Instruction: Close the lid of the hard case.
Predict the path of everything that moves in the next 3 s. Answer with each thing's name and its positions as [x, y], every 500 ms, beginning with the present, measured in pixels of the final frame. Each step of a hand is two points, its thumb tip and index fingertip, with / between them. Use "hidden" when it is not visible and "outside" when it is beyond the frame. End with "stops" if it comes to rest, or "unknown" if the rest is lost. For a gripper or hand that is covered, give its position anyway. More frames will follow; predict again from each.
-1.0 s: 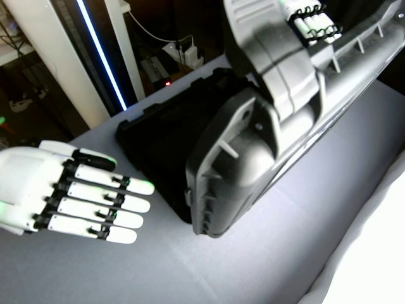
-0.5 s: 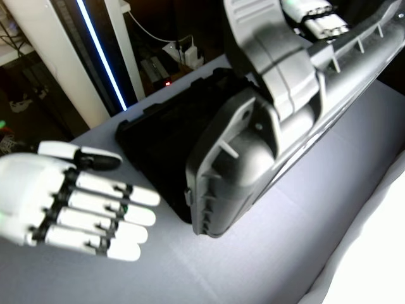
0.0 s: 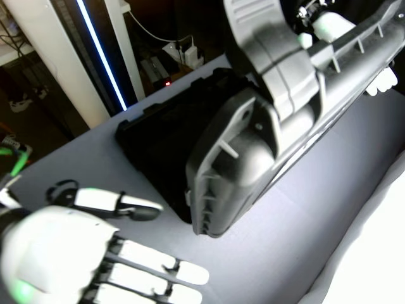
black hard case lid: [293, 119] [294, 120] [240, 105] [214, 105] [206, 115] [210, 135] [210, 135]
left robot hand: [162, 209]/[208, 277] [190, 198]/[241, 258] [157, 163]/[226, 201] [138, 152]/[200, 185] [127, 156]/[168, 195] [122, 152]/[162, 187] [121, 139]/[159, 160]
right robot hand: [315, 73]/[372, 94] [322, 79]/[387, 101] [303, 58]/[353, 83] [285, 47]/[328, 73] [268, 43]/[308, 70] [265, 44]/[317, 47] [266, 31]/[328, 28]

